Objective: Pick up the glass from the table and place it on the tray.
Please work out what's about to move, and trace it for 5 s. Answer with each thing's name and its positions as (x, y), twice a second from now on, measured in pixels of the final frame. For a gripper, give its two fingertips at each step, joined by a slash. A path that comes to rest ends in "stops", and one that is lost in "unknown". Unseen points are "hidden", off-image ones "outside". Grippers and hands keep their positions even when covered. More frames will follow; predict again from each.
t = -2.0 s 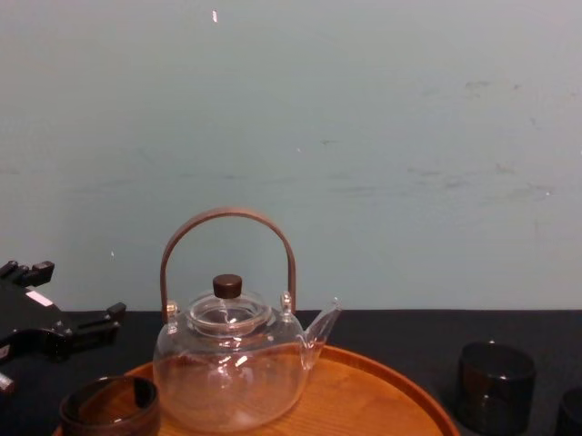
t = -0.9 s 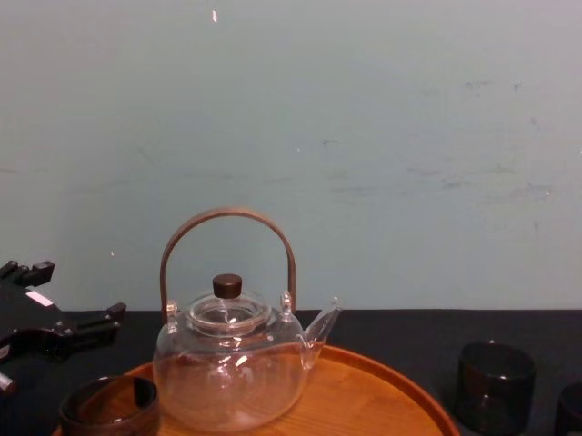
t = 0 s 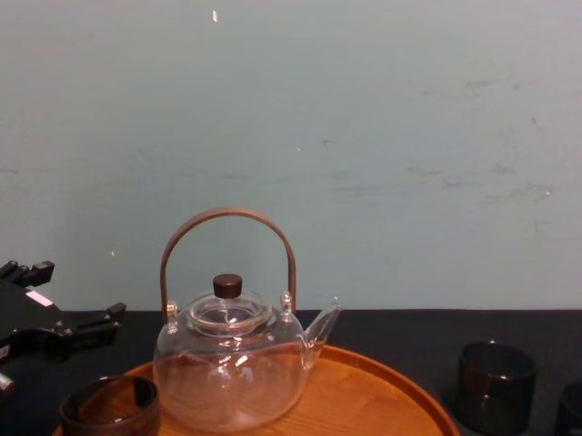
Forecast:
dark tinted glass: (573, 412) (570, 405) (558, 406) (518, 403) (469, 396) (428, 394) (394, 403) (360, 412) (348, 420) (343, 427) (342, 430)
right gripper: outside (571, 424)/(580, 373) (549, 428)/(573, 373) (498, 422)/(527, 364) (448, 412)/(477, 353) (406, 412)/(434, 351) (372, 423)/(400, 365) (339, 434)/(366, 381) (328, 434)/(354, 399) (325, 434)/(350, 416) (325, 434)/(348, 426)

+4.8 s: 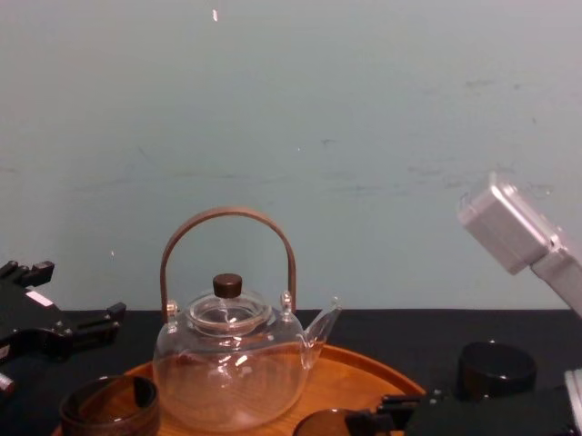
right gripper: (325, 434)/(349, 424) (325, 434)/(347, 430) (322, 434)/(350, 426) (322, 434)/(350, 425) (361, 424)/(396, 402) (426, 405)/(471, 362) (481, 392)/(527, 338) (518, 388)/(555, 335) (542, 379)/(575, 331) (549, 377)/(580, 330) (551, 381)/(580, 333)

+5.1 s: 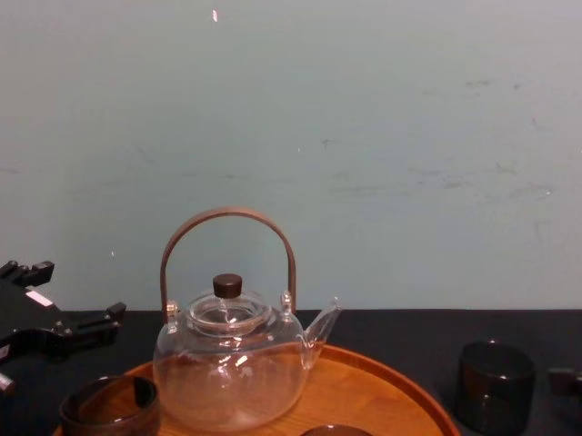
dark tinted glass: (496, 387) (496, 387) (496, 387) (496, 387) (496, 387) (496, 387) (496, 387) (496, 387) (496, 384) (496, 379) (502, 359)
right gripper: (551, 381)/(580, 333) (527, 378)/(568, 342) (505, 372)/(545, 343) (490, 370)/(530, 341) (480, 370)/(521, 341) (482, 374)/(522, 345) (478, 376)/(519, 347) (473, 376)/(514, 347) (474, 372)/(513, 344) (478, 366)/(513, 338) (486, 345)/(520, 314)

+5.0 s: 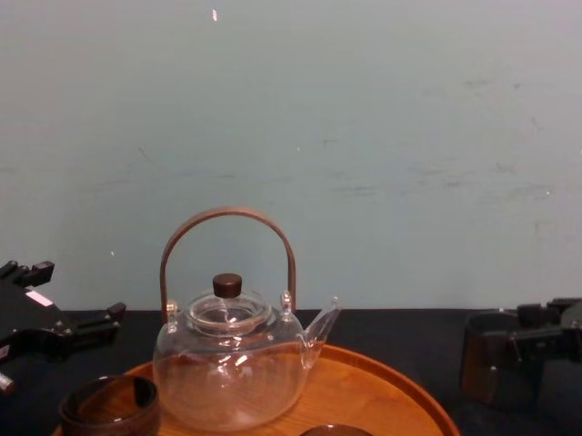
dark tinted glass: (502, 359) (481, 339) (432, 346) (398, 361) (382, 377) (378, 390) (376, 397) stops
right gripper: (486, 345)/(520, 314) (467, 324)/(499, 292) (417, 334)/(448, 297) (381, 351)/(413, 311) (364, 368)/(395, 328) (360, 383)/(391, 342) (357, 392)/(388, 351) (358, 396)/(391, 352) (358, 397)/(392, 352) (385, 390)/(416, 345) (430, 361)/(465, 321)

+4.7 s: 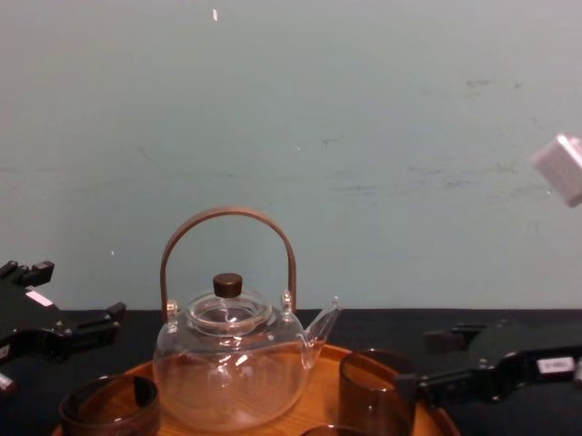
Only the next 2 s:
right gripper: (398, 387)/(427, 342) (451, 344)/(490, 307) (503, 301)/(552, 272) (515, 312)/(568, 284) (516, 336)/(572, 308)

